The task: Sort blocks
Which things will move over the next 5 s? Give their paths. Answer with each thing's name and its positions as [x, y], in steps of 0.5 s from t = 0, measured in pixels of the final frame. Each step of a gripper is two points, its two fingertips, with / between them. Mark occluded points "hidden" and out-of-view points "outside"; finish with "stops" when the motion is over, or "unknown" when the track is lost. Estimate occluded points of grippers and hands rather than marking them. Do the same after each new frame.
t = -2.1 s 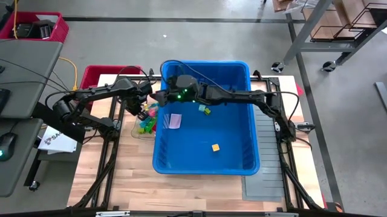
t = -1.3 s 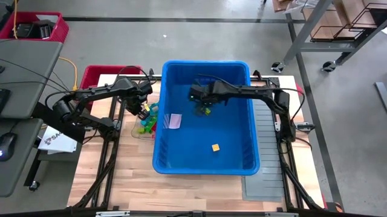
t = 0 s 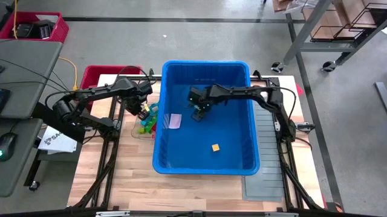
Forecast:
lime green block: hidden hidden hidden [167, 95] [154, 104] [147, 118] [142, 128] stops
robot's right gripper: [198, 113]/[203, 106] [203, 112]/[204, 111] [189, 97]/[191, 95] [168, 98]/[170, 97] [153, 105]/[156, 103] [153, 96]/[161, 88] [191, 101]/[200, 94] [191, 107]/[200, 103] [193, 108]/[199, 105] [190, 103]/[194, 101] [150, 99]/[153, 97]

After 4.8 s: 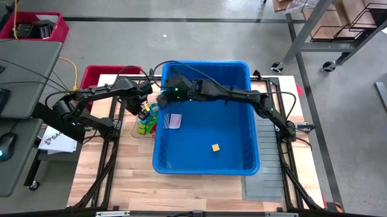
pink pencil: hidden hidden [208, 99] [208, 99] [208, 99] [208, 99] [207, 104] [207, 110] hidden hidden [217, 127]
robot's right gripper: [162, 95]/[165, 93] [148, 104]/[154, 101] [147, 101]/[153, 96] [191, 88]/[198, 79] [212, 103]/[219, 96] [211, 103]/[218, 96] [213, 111]/[219, 104] [217, 125]/[220, 120] [218, 126]/[218, 126] [205, 113]/[205, 113] [195, 105]/[195, 105]

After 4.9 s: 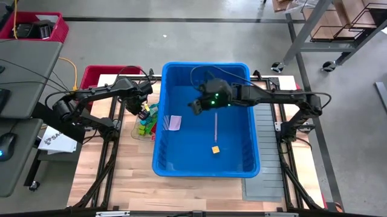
pink pencil: [216, 127] [220, 128] [225, 129] [226, 129] [226, 130] [224, 131] [218, 134] [215, 135] [212, 136] [208, 127] [204, 111]
orange block: [215, 149] [215, 149] [215, 149] [215, 149] [215, 149] [215, 149] [215, 149] [215, 149] [215, 150] [205, 155] [190, 162]
robot's right gripper: [186, 104]/[186, 104] [224, 118]/[228, 115] [217, 129]/[224, 126] [216, 124]/[223, 124] [218, 122]/[225, 118] [230, 125]/[232, 118] [216, 128]/[220, 122] [212, 135]/[219, 132] [210, 138]/[216, 136] [212, 136]/[212, 136] [207, 118]/[207, 118]

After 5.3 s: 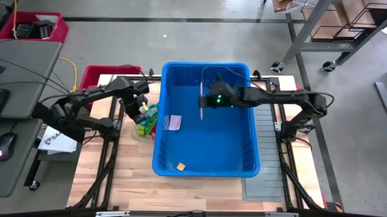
light blue block: [150, 113] [144, 113] [141, 113] [141, 113] [141, 113] [141, 113] [141, 113] [141, 113] hidden hidden [141, 113]
pink pencil: [201, 101] [193, 91] [188, 80] [188, 75] [187, 74] [186, 75] [181, 75] [154, 83] [136, 104] [142, 118] [144, 120]
robot's left gripper: [137, 121]/[137, 121] [137, 107]/[137, 107] [154, 77]/[154, 77] [171, 90]/[167, 93] [185, 93]/[181, 96] [188, 93]/[186, 96] [185, 93]/[185, 93] [155, 93]/[156, 93] [135, 116]/[135, 116] [136, 120]/[141, 121] [145, 101]/[149, 102]
robot's right gripper: [201, 102]/[201, 102] [195, 93]/[195, 93] [186, 79]/[186, 79] [186, 74]/[186, 74] [185, 75]/[185, 75] [183, 77]/[183, 77] [183, 78]/[183, 77] [192, 69]/[193, 66] [191, 75]/[193, 72] [191, 75]/[193, 73] [204, 87]/[211, 87]

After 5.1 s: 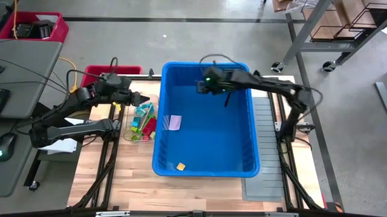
black pen: [228, 97] hidden hidden hidden hidden [218, 99] [215, 98] [210, 97] hidden hidden hidden
robot's right gripper: [203, 89]/[210, 89] [220, 97]/[227, 99] [222, 101]/[229, 102] [210, 106]/[217, 105] [211, 108]/[219, 108] [215, 93]/[220, 98] [216, 94]/[223, 97] [205, 94]/[212, 95] [199, 105]/[204, 100] [206, 102]/[205, 95] [210, 101]/[210, 95]

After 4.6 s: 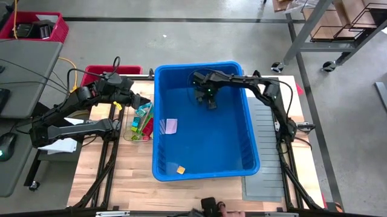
black pen: hidden hidden hidden [212, 105] [212, 105] hidden hidden [183, 117] stops
orange block: [181, 170] [181, 166] [178, 171] [175, 177] stops
large blue bin: [203, 121] [203, 118] [201, 124] [200, 130] stops
robot's right gripper: [208, 102]/[206, 95] [211, 103]/[210, 97] [212, 117]/[210, 111] [205, 109]/[203, 102] [206, 114]/[204, 107] [205, 111]/[205, 111] [196, 103]/[196, 103] [179, 98]/[179, 98] [175, 121]/[177, 115] [179, 124]/[180, 118] [181, 125]/[181, 125]

